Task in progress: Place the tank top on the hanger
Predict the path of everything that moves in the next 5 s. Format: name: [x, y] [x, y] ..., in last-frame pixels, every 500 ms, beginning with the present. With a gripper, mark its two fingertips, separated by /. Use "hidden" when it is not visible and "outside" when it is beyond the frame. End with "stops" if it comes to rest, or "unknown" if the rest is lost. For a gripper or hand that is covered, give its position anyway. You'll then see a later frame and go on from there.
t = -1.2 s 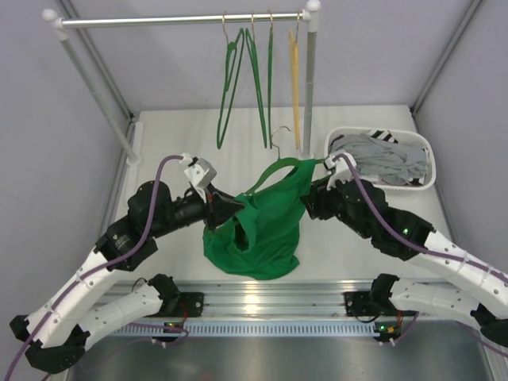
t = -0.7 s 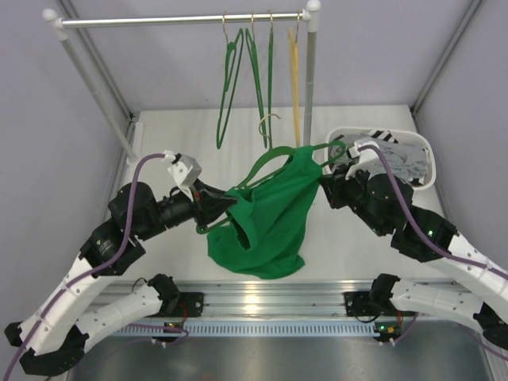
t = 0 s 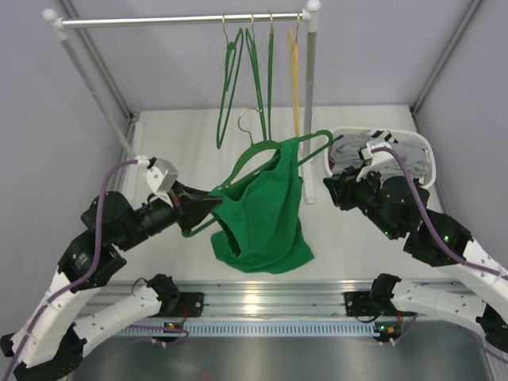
green tank top: [262, 213] [251, 225] [240, 227] [231, 214] [219, 195] [187, 168] [147, 144] [142, 138] stops
green hanger with metal hook: [256, 171] [240, 192] [217, 199] [201, 176] [188, 142] [149, 109] [121, 85] [106, 75] [110, 79] stops
robot's left gripper: [220, 195]/[221, 197] [210, 216]/[211, 217] [194, 222]/[196, 223] [172, 208]/[175, 208] [177, 163]/[180, 163] [135, 131]/[138, 131] [112, 107]/[115, 107] [100, 95]/[102, 94] [104, 101]/[107, 100] [84, 93]/[103, 87] [152, 102]/[170, 100]
robot's right gripper: [325, 178]/[331, 175] [321, 179]/[332, 175] [322, 180]/[332, 176] [317, 182]/[327, 178] [301, 179]/[310, 174] [294, 176]/[303, 170] [290, 176]/[299, 169] [285, 175]/[294, 168] [284, 175]/[294, 168] [281, 178]/[295, 167] [282, 182]/[306, 166]

